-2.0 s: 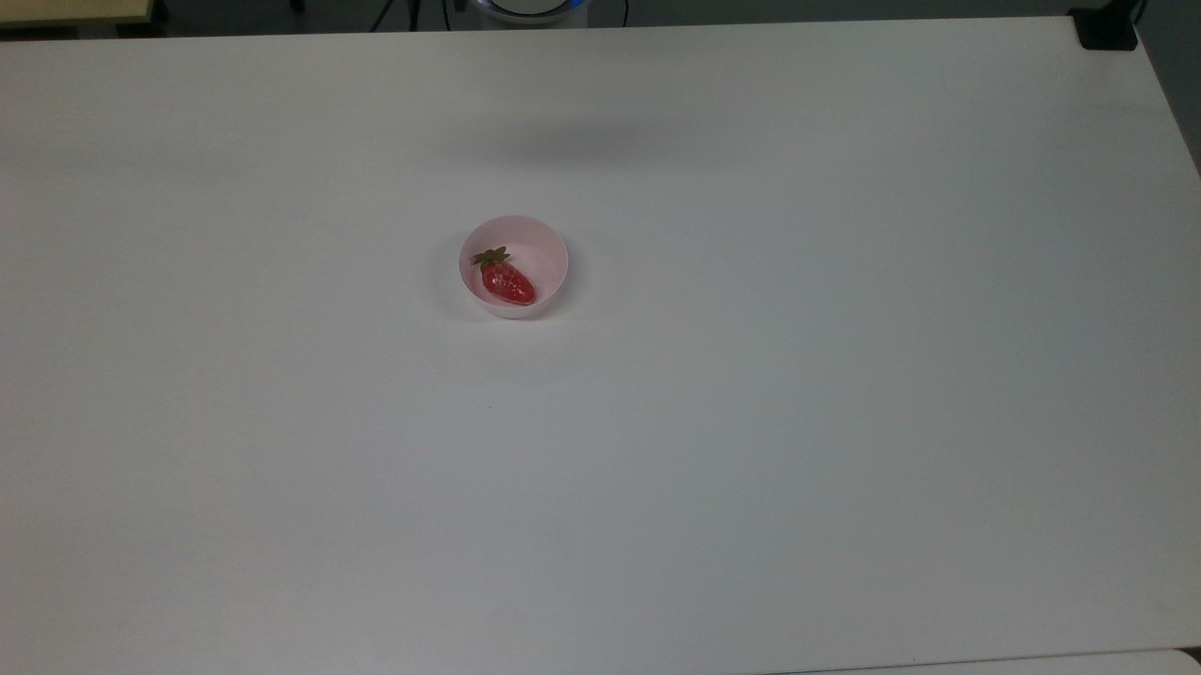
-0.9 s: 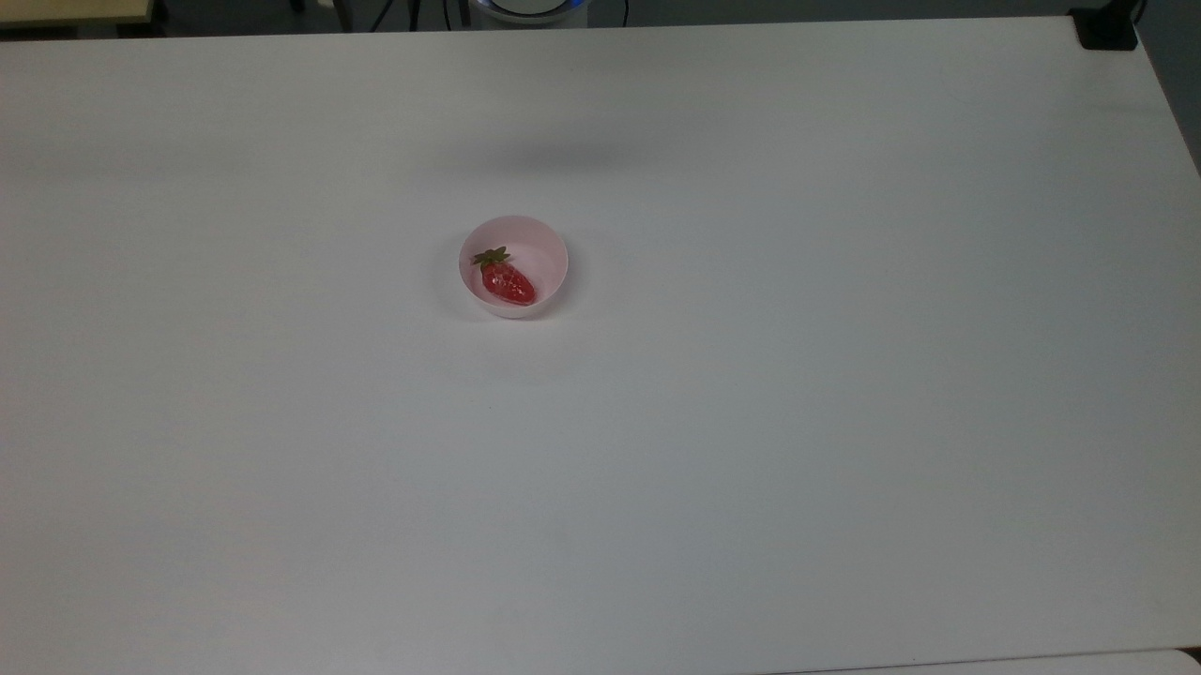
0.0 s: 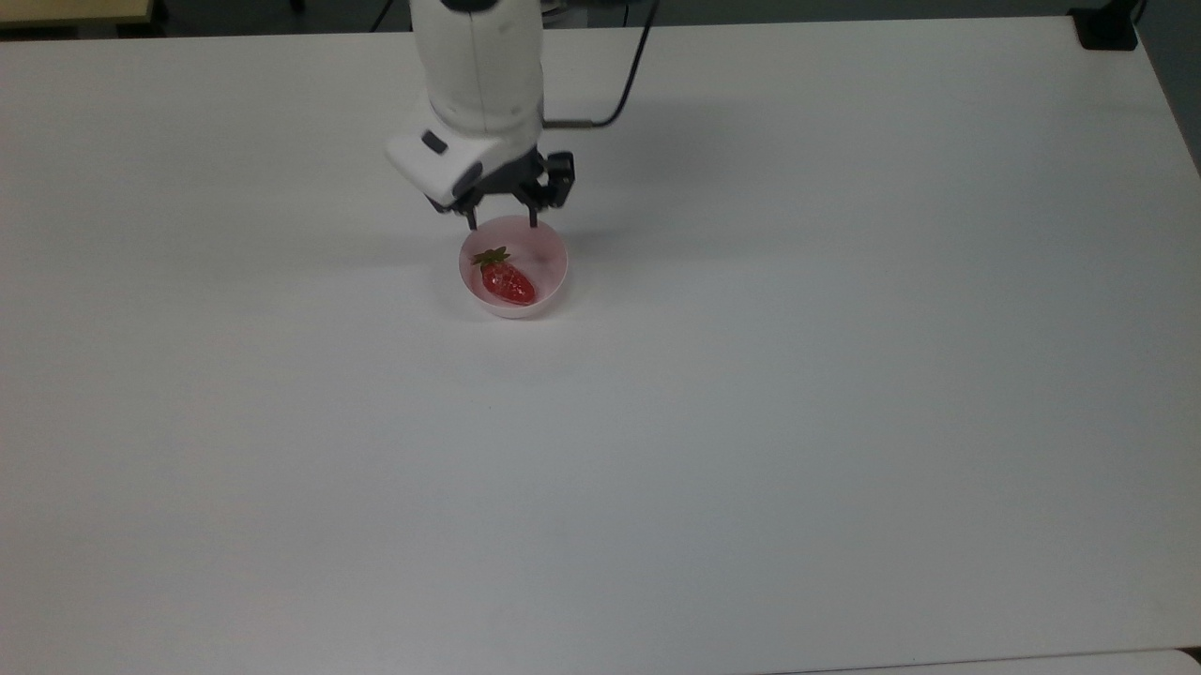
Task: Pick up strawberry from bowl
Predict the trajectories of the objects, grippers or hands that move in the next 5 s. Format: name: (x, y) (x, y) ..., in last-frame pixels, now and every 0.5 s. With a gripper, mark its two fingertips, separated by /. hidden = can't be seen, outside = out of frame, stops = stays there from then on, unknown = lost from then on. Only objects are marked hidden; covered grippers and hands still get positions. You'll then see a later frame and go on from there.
black robot gripper: (473, 229)/(535, 227) (499, 276)/(559, 274) (494, 280)/(557, 277) (499, 292)/(552, 288) (492, 291)/(544, 289) (484, 283)/(543, 283) (480, 275)/(534, 281) (485, 270)/(520, 281) (488, 267)/(511, 280) (484, 261)/(518, 284) (482, 250)/(533, 290)

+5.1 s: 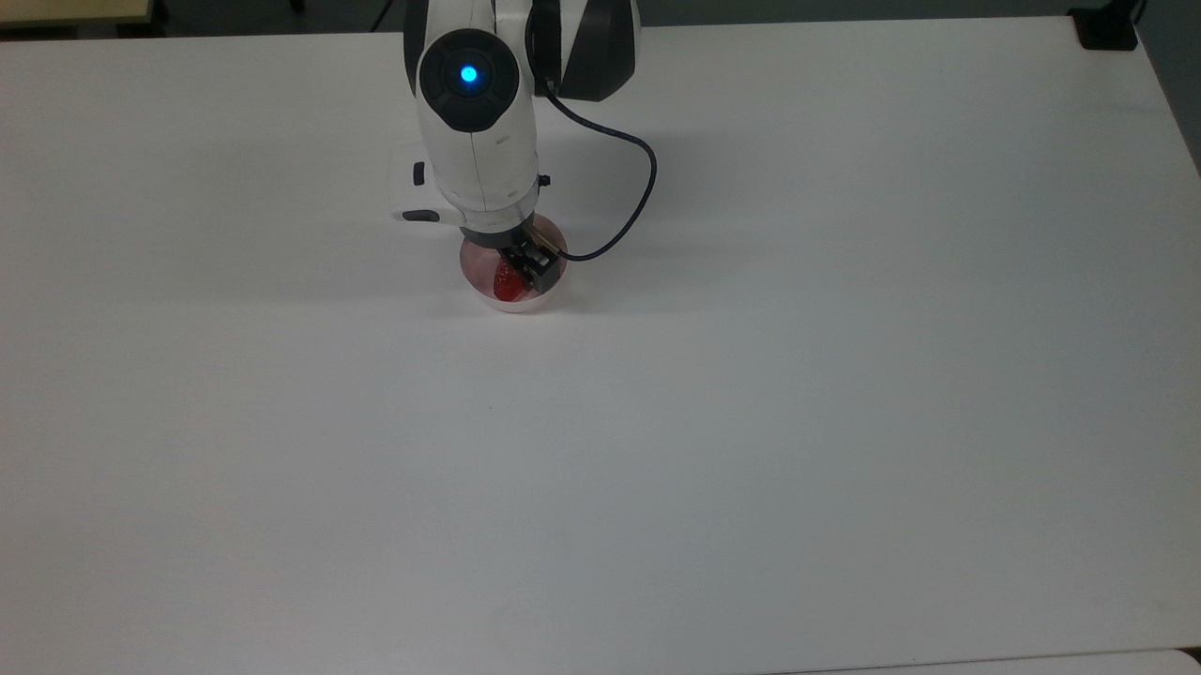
red toy strawberry: (510, 276) (502, 269) (497, 268) (493, 266) (492, 260) (493, 253) (460, 228) (361, 178) (300, 181) (292, 223) (297, 225)
black robot gripper: (482, 248)/(535, 291) (489, 248)/(527, 279) (490, 249)/(520, 272) (488, 247)/(518, 270) (486, 243)/(516, 265) (486, 236)/(518, 258) (455, 213)/(485, 233) (352, 161)/(387, 175) (287, 163)/(323, 176) (274, 204)/(312, 215) (239, 199)/(318, 211)

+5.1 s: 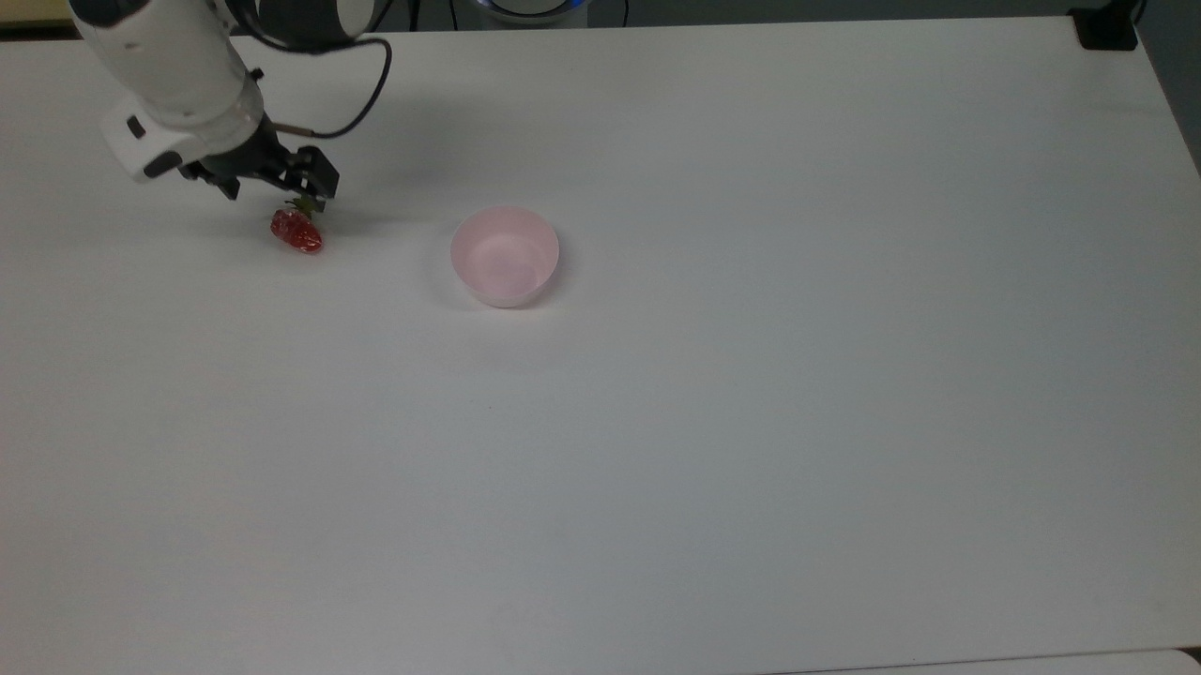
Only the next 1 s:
black robot gripper: (233, 199)/(319, 210) (264, 136)/(362, 150) (345, 71)/(447, 103)

